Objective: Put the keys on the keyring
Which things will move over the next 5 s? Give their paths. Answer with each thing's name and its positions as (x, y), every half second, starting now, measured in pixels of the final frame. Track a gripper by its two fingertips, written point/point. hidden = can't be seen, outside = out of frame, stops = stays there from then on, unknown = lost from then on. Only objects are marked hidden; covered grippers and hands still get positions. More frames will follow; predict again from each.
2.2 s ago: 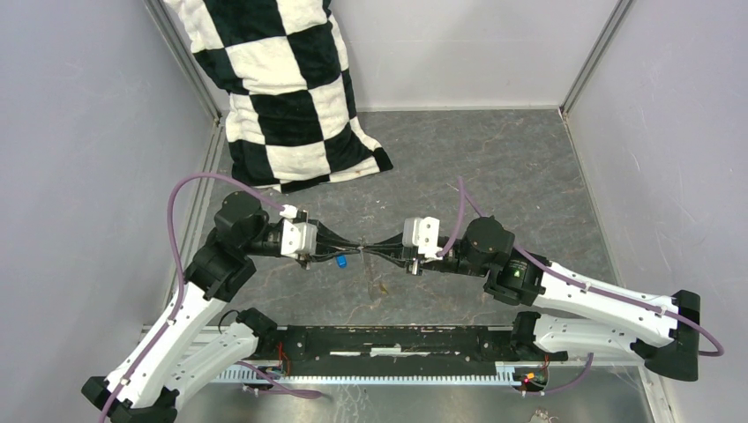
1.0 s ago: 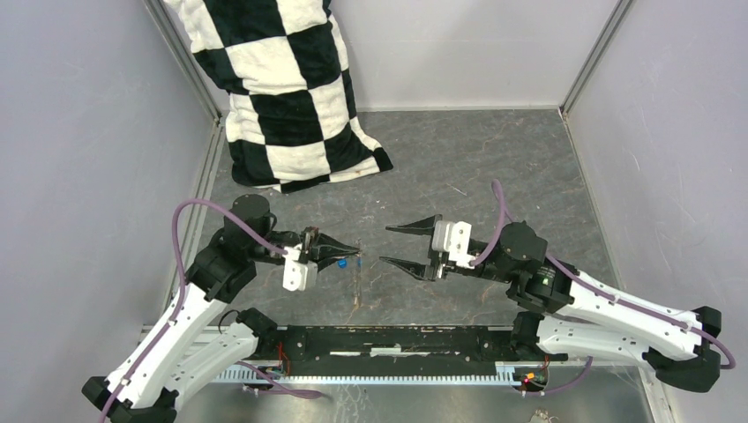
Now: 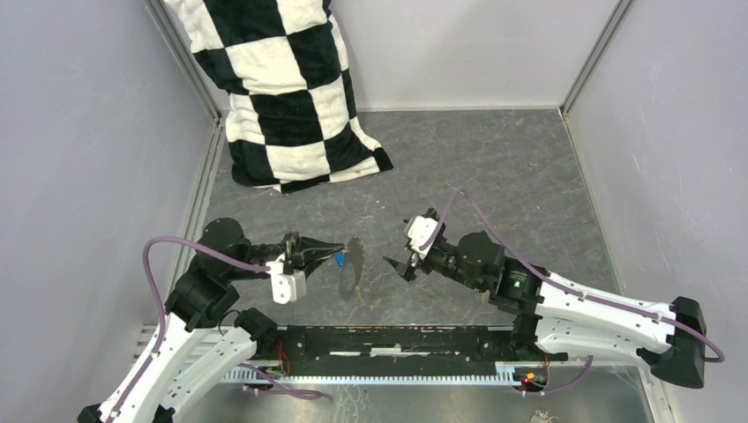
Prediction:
blue-headed key: (341, 259) (341, 259) (341, 259) (341, 259) (342, 259) (359, 259) (389, 261) (403, 261) stops
large metal keyring: (351, 268) (331, 255) (315, 248) (313, 247) (314, 246) (321, 251) (330, 257) (338, 259) stops
yellow-headed key: (356, 290) (338, 276) (326, 271) (323, 274) (325, 273) (332, 278) (338, 282) (347, 283) stops
robot's left gripper: (345, 247)/(345, 247) (321, 233)/(321, 233) (308, 228)/(308, 228) (303, 223)/(303, 223) (306, 224)/(306, 224) (313, 228)/(313, 228) (326, 235)/(326, 235) (332, 239)/(332, 239) (335, 238)/(335, 238) stops
robot's right gripper: (385, 255)/(404, 220) (383, 256)/(394, 234) (330, 253)/(336, 233) (333, 256)/(338, 242) (335, 251)/(336, 248) (352, 253)/(352, 253) (398, 258)/(398, 258) (402, 262)/(408, 253) (393, 243)/(414, 220) (413, 264)/(426, 249) (407, 262)/(414, 252)

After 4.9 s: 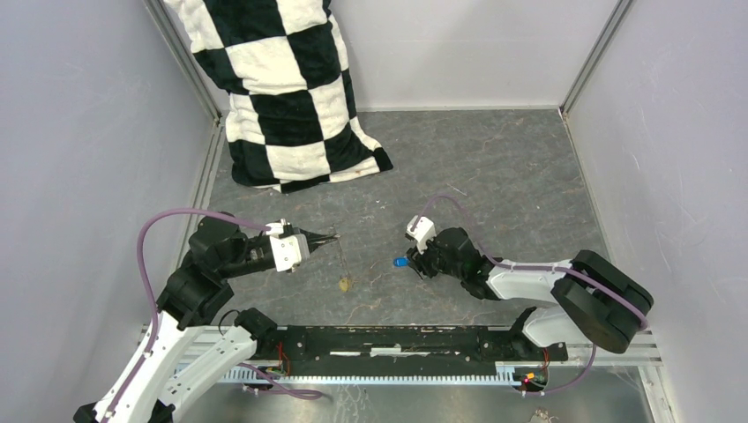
blue-headed key: (403, 262) (402, 261) (397, 257) (392, 260) (390, 272) (383, 263) (380, 267) stops
large metal keyring: (341, 257) (343, 257) (344, 262) (351, 274) (357, 287) (359, 292) (365, 278) (367, 286) stops
yellow-headed key: (344, 284) (350, 283) (350, 287) (357, 295) (361, 308) (361, 321) (362, 302) (367, 310) stops
robot's left gripper: (338, 236)/(338, 236) (338, 236)/(338, 236) (339, 238)/(339, 238) (347, 259)/(347, 259) (353, 269)/(353, 269) (355, 275)/(355, 275) (361, 268)/(361, 268) stops
robot's right gripper: (407, 262)/(416, 251) (407, 256)/(407, 256) (395, 254)/(395, 254) (387, 246)/(387, 246) (394, 265)/(394, 265) (384, 261)/(384, 261) stops

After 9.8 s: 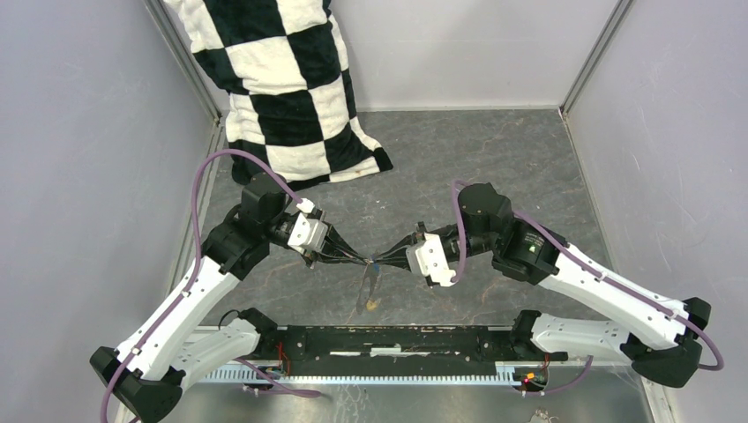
blue-headed key: (375, 264) (373, 263) (372, 258) (367, 252) (364, 254) (363, 254) (365, 255) (362, 257) (362, 253) (363, 244) (363, 232)
large metal keyring: (367, 285) (368, 284) (368, 283) (369, 281) (370, 280) (369, 278) (366, 279) (365, 281) (365, 276) (366, 268) (368, 259)
yellow-headed key: (372, 306) (369, 308) (370, 306) (371, 307) (373, 305) (373, 302) (370, 303) (367, 305) (368, 302) (368, 295) (368, 288)
robot's left gripper: (367, 262)/(367, 262) (367, 263)/(367, 263) (367, 263)/(367, 263) (367, 262)/(367, 262) (366, 261)/(366, 261) (365, 259)/(365, 259) (365, 259)/(365, 259) (364, 261)/(364, 261) (364, 261)/(364, 261) (365, 244)/(365, 244) (366, 234)/(366, 234)
robot's right gripper: (374, 261)/(374, 261) (370, 259)/(370, 259) (363, 253)/(363, 253) (360, 252)/(358, 244) (356, 247)/(353, 236) (356, 245)/(352, 228) (359, 244)/(355, 225) (359, 238)/(354, 219) (357, 220)/(354, 188) (383, 234)/(378, 204) (368, 247)/(364, 227)

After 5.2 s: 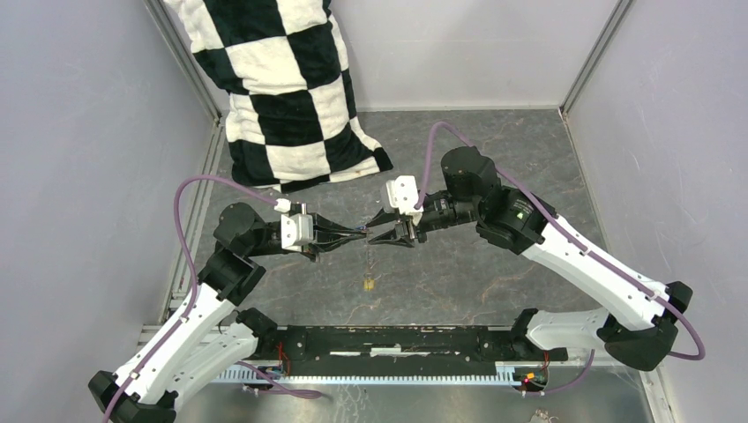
blue-headed key: (363, 227) (365, 227) (366, 223) (369, 236) (366, 250) (362, 256) (363, 250) (363, 244) (360, 254) (356, 253) (349, 243)
large metal keyring: (369, 255) (369, 254) (369, 253) (372, 263) (373, 274) (369, 278) (370, 268) (373, 264) (371, 277) (369, 272) (368, 271)
yellow-headed key: (368, 284) (372, 282) (373, 282) (379, 291) (382, 301) (378, 303) (375, 290) (378, 289) (375, 308) (377, 294) (378, 295)
robot's left gripper: (366, 233)/(366, 233) (366, 233)/(366, 233) (367, 233)/(367, 235) (353, 232)/(354, 263) (364, 243)/(361, 260) (362, 258)/(360, 265) (358, 265)/(358, 265) (358, 253)/(354, 269) (364, 238)/(360, 261) (364, 252)/(362, 260) (359, 251)/(359, 251)
robot's right gripper: (369, 241)/(366, 226) (367, 234)/(367, 231) (366, 230)/(366, 230) (371, 244)/(371, 244) (367, 260)/(367, 260) (364, 260)/(364, 260) (364, 253)/(364, 253) (368, 240)/(368, 240) (368, 251)/(368, 251) stops

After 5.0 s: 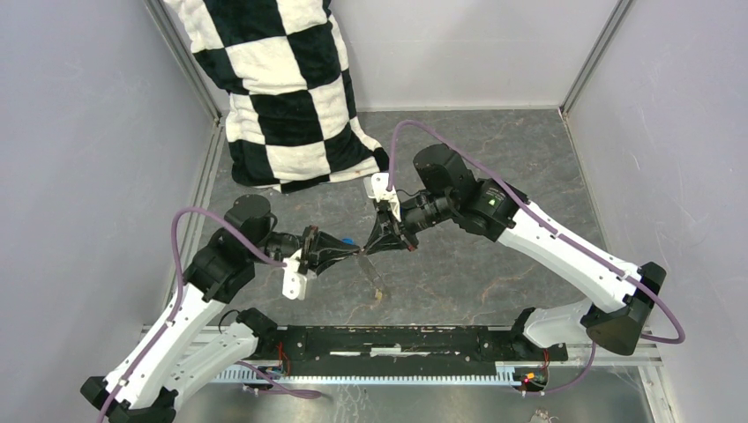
blue-headed key: (349, 243) (347, 240) (354, 248) (363, 241) stops
large metal keyring: (368, 271) (366, 272) (368, 262) (370, 255) (372, 254) (372, 257) (370, 258) (369, 253) (369, 249) (367, 257) (367, 258)
yellow-headed key: (379, 294) (372, 305) (373, 287) (372, 284) (375, 283) (376, 287) (372, 288) (370, 279) (371, 273) (370, 286) (370, 285)
robot's left gripper: (359, 251)/(359, 251) (357, 248)/(356, 249) (357, 248)/(356, 253) (359, 232)/(357, 264) (366, 227)/(366, 245) (369, 235)/(369, 236) (368, 237)/(368, 237) (366, 231)/(366, 231) stops
robot's right gripper: (365, 250)/(365, 250) (362, 247)/(362, 247) (367, 239)/(367, 239) (371, 232)/(371, 232) (371, 232)/(371, 232) (370, 231)/(370, 231) (370, 231)/(371, 211) (372, 235)/(372, 222) stops

